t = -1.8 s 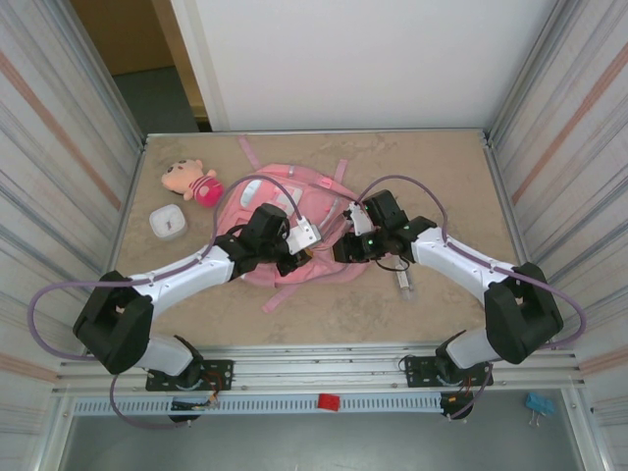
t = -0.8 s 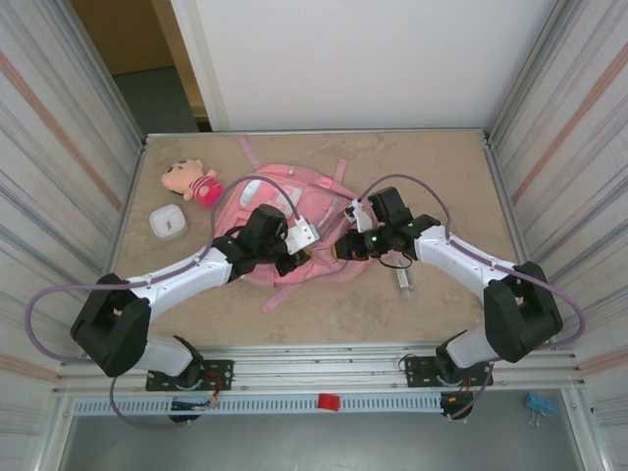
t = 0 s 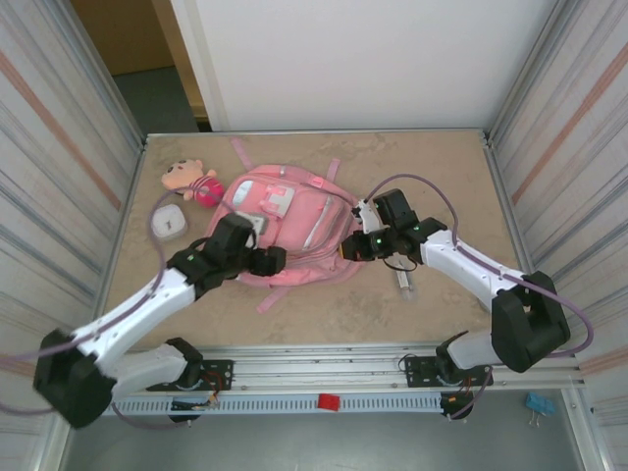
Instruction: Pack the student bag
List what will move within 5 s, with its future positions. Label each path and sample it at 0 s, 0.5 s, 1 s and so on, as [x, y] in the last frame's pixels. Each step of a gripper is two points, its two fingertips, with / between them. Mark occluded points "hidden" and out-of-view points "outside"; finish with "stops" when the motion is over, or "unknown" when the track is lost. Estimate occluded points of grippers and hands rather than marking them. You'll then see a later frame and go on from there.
pink backpack: [285, 225] [283, 228] [321, 239] [329, 241] [329, 241] [319, 239] [306, 236] stops
robot's left gripper: [255, 247]/[281, 252] [234, 263]/[255, 250] [252, 202]/[271, 187] [251, 256]/[263, 237] [278, 247]/[281, 242] [251, 241]/[252, 241] [244, 239]/[262, 235] [317, 237]/[328, 259] [327, 252]/[328, 254] [322, 258]/[323, 260] [300, 239]/[307, 264]
robot's right gripper: [341, 253]/[342, 253] [331, 267]/[332, 266] [299, 278]/[301, 277] [291, 275]/[292, 275] [291, 275]/[292, 275] [328, 273]/[330, 273] [345, 266]/[346, 266] [341, 265]/[342, 264] [359, 252]/[360, 252] [361, 232]/[362, 232] [359, 221]/[372, 223]

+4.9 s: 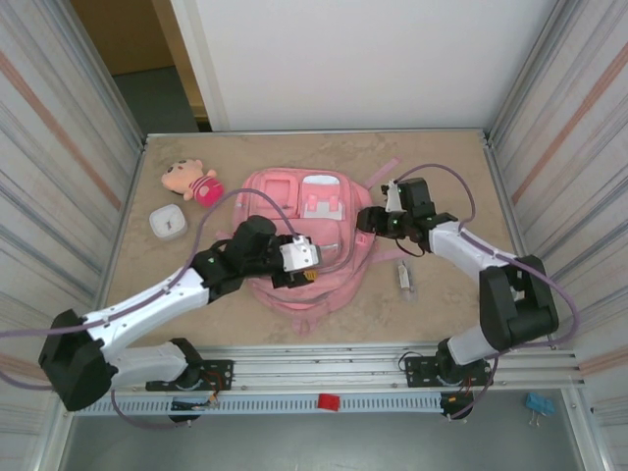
robot's left gripper: [309, 243]/[315, 267] [291, 246]/[295, 273] [289, 255]/[289, 256] [282, 251]/[282, 252] [281, 249]/[282, 250] [280, 245]/[281, 246] [276, 244]/[277, 245] [280, 239]/[281, 240] [280, 244]/[281, 245] [280, 250]/[280, 251] [271, 234]/[274, 243]
robot's right gripper: [357, 221]/[370, 224] [357, 235]/[370, 232] [338, 240]/[350, 233] [330, 245]/[335, 241] [334, 249]/[334, 249] [331, 247]/[331, 247] [317, 253]/[317, 253] [315, 247]/[319, 246] [333, 231]/[343, 237] [321, 232]/[326, 238] [323, 235]/[323, 235]

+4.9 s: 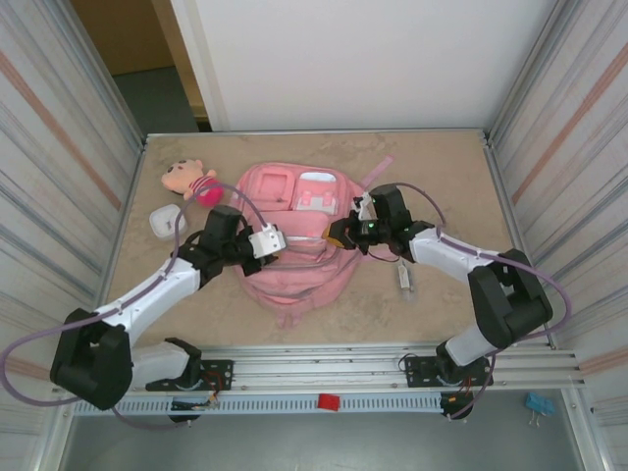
pink backpack: [296, 235] [295, 230] [296, 229] [299, 228] [301, 228] [302, 230] [303, 230] [306, 233] [312, 239] [319, 241] [321, 240]
robot's left gripper: [275, 242]/[276, 246] [262, 226]/[278, 245] [280, 249]/[299, 258] [302, 246]/[311, 249] [289, 250]/[290, 250] [265, 250]/[266, 250] [268, 252]/[269, 253] [259, 246]/[259, 247] [234, 232]/[237, 233] [269, 243]/[284, 246] [282, 242]/[284, 242]
robot's right gripper: [324, 236]/[325, 237] [313, 232]/[314, 233] [314, 229]/[315, 229] [317, 228]/[317, 228] [327, 223]/[327, 223] [324, 202]/[336, 208] [290, 254]/[297, 236] [293, 243]/[293, 241] [310, 239]/[311, 237] [309, 237]/[309, 235] [311, 233]/[312, 231]

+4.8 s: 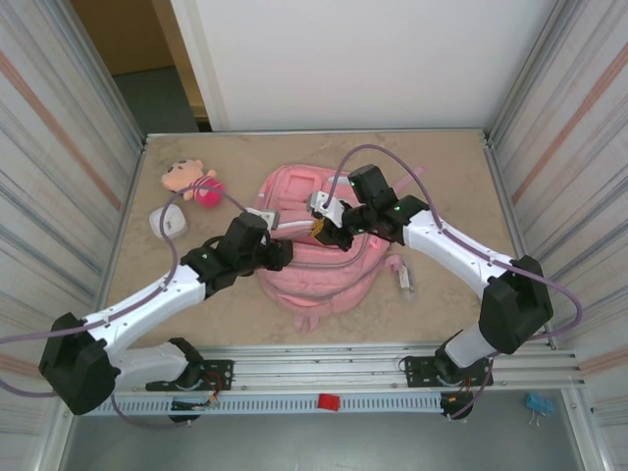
pink backpack: [321, 239] [322, 240] [320, 240] [320, 240] [320, 241] [320, 244] [322, 248] [326, 251] [321, 254] [302, 253] [302, 253]
robot's left gripper: [278, 243]/[290, 244] [262, 241]/[263, 241] [269, 247]/[271, 248] [269, 247]/[270, 247] [272, 247]/[273, 247] [261, 238]/[262, 238] [253, 222]/[265, 226] [281, 225]/[296, 251] [277, 230]/[279, 232] [258, 230]/[260, 231] [259, 228]/[261, 230]
robot's right gripper: [310, 235]/[311, 233] [317, 229]/[317, 228] [299, 251]/[301, 231] [290, 254]/[291, 231] [290, 244]/[290, 242] [296, 241]/[296, 240] [305, 242]/[304, 241] [305, 248]/[305, 246] [333, 228]/[342, 213] [391, 266]/[415, 269] [393, 272]/[414, 276]

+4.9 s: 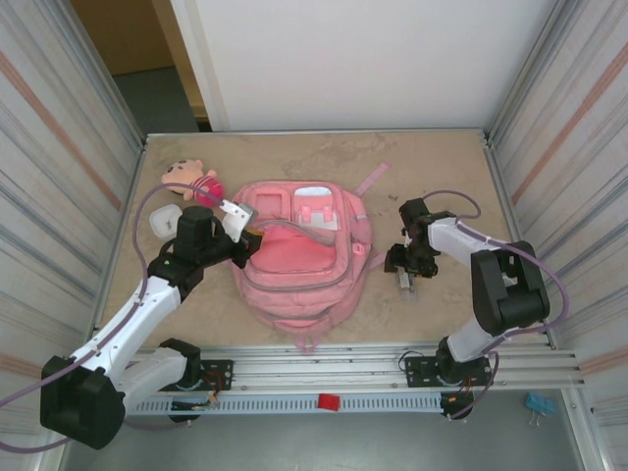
small clear stationery case: [405, 280] [400, 265] [341, 243] [307, 249] [295, 249] [295, 249] [295, 249] [295, 249] [295, 249] [295, 249] hidden
robot's left gripper: [259, 229]/[261, 230] [259, 228]/[261, 229] [263, 230]/[265, 231] [268, 230]/[270, 231] [269, 229]/[271, 230] [270, 229]/[272, 230] [270, 218]/[289, 235] [286, 215]/[295, 226] [286, 217]/[295, 231] [286, 218]/[288, 219] [286, 218]/[288, 219]
robot's right gripper: [392, 272]/[414, 275] [395, 261]/[410, 263] [337, 243]/[344, 229] [311, 263]/[311, 245] [301, 258]/[301, 230] [305, 243]/[309, 215] [303, 232]/[303, 230] [307, 230]/[307, 228] [309, 230]/[310, 228] [311, 224]/[324, 216] [302, 250]/[314, 259]

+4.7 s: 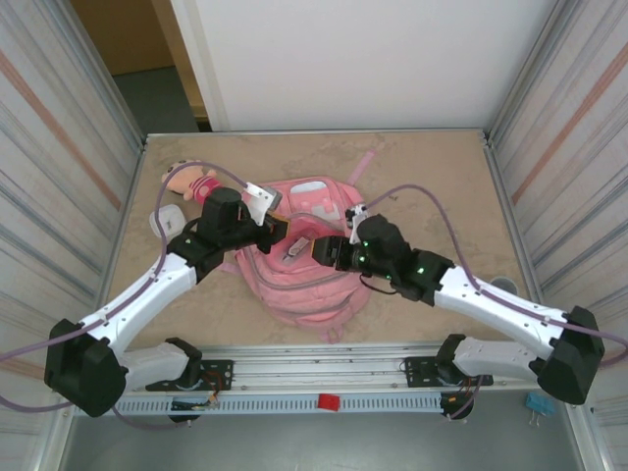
robot's left gripper: [286, 217]/[288, 218] [287, 219]/[289, 220] [287, 220]/[289, 220] [281, 220]/[283, 221] [280, 223]/[296, 234] [239, 237]/[258, 256] [233, 254]/[244, 280] [244, 253]/[250, 279] [253, 265]/[255, 278] [255, 266]/[255, 267] [266, 279]/[267, 280]
robot's right gripper: [312, 247]/[326, 249] [300, 247]/[309, 257] [295, 250]/[298, 256] [287, 234]/[295, 243] [302, 211]/[317, 230] [308, 216]/[328, 229] [300, 271]/[306, 246] [303, 285]/[300, 261] [300, 264]/[300, 262] [303, 251]/[303, 250] [301, 256]/[301, 251]

